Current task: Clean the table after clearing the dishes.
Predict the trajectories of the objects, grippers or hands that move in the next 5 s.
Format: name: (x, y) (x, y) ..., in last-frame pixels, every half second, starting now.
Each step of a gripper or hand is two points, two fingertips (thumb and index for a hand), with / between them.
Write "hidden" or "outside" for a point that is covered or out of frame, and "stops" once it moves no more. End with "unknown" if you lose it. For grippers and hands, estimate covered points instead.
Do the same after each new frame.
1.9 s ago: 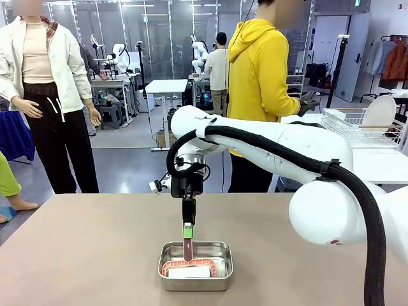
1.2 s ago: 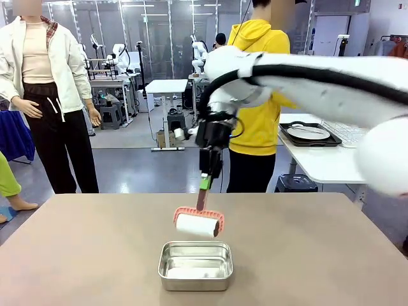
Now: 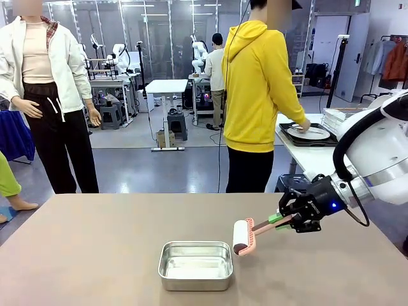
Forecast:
pink lint roller: (251, 234) (251, 233) (251, 232) (264, 233) (303, 233) (340, 233) (350, 224) (351, 212) (352, 213) (350, 211) (314, 213)
white plate: (309, 133) (309, 133) (309, 133) (309, 133) (309, 133) (309, 133) (309, 133) (308, 132) (308, 127) (311, 118) (315, 110)
piece of cutlery: (307, 130) (307, 130) hidden hidden hidden (324, 98) (330, 108) hidden hidden hidden hidden
dark grey glove: hidden hidden hidden (302, 103) (300, 103) hidden (283, 106) (285, 112) (298, 110) (300, 112) (301, 114)
human hand on the left: (304, 130)/(300, 133) (302, 119)/(299, 123) (301, 101)/(302, 106) (294, 99)/(296, 104) (304, 95)/(306, 100) (325, 95)/(325, 100) (331, 108)/(330, 114) (325, 127)/(323, 132) (315, 127)/(314, 132) (313, 116)/(311, 122) (314, 107)/(312, 114)
human hand on the right: outside outside outside (308, 96)/(315, 100) (305, 95)/(311, 101) outside (288, 103)/(290, 108) (289, 113)/(289, 120) (304, 115)/(307, 123) (305, 111)/(310, 117) (306, 110)/(312, 114)
robot's right gripper: (274, 227)/(269, 221) (274, 227)/(270, 221) (270, 221)/(265, 216) (279, 224)/(274, 220) (325, 225)/(320, 221) (367, 225)/(361, 220) (371, 207)/(365, 204) (375, 197)/(368, 194) (375, 198)/(368, 195) (375, 197)/(368, 195) (342, 176)/(336, 175)

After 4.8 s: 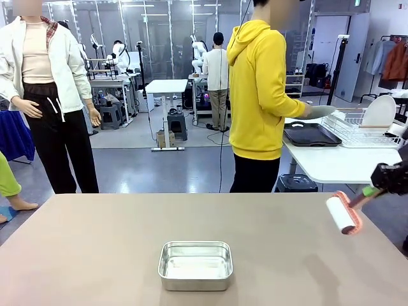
pink lint roller: (349, 210) (261, 217) (206, 237) (200, 255) (195, 258) (195, 260) stops
white plate: (313, 112) (317, 107) (349, 111) (375, 117) stops
dark grey glove: (302, 113) (301, 115) (299, 115) hidden hidden hidden (294, 119) stops
human hand on the left: (312, 109)/(310, 115) (318, 105)/(316, 111) (322, 102)/(320, 108) outside outside outside (252, 160)/(256, 166) (266, 153)/(263, 158) (273, 155)/(265, 157) (272, 150)/(263, 154) (252, 154)/(248, 160)
human hand on the right: (306, 109)/(312, 114) (307, 111)/(312, 115) (307, 112)/(312, 115) outside outside outside (290, 120)/(297, 119) outside outside outside (259, 145)/(260, 150)
robot's right gripper: (371, 195)/(365, 193) (271, 162)/(266, 163) (209, 216)/(207, 220) (196, 221)/(195, 225) (197, 226)/(194, 236) (201, 214)/(197, 227) (202, 203)/(198, 219) (202, 205)/(198, 221) (202, 205)/(198, 220) (203, 198)/(199, 205) (267, 181)/(268, 162)

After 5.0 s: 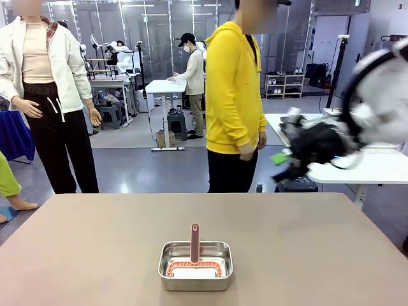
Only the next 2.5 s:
human hand on the left: (252, 154)/(248, 160) (216, 159)/(212, 164) (179, 164)/(177, 169) (172, 178)/(170, 184) (173, 187)/(171, 193) (162, 188)/(159, 194)
human hand on the right: (259, 145)/(260, 150) (246, 157)/(247, 163) (233, 170)/(235, 176) (240, 186)/(241, 193) (249, 190)/(251, 196) (232, 190)/(234, 197)
robot's right gripper: (267, 181)/(268, 162) (397, 207)/(398, 182) outside stops

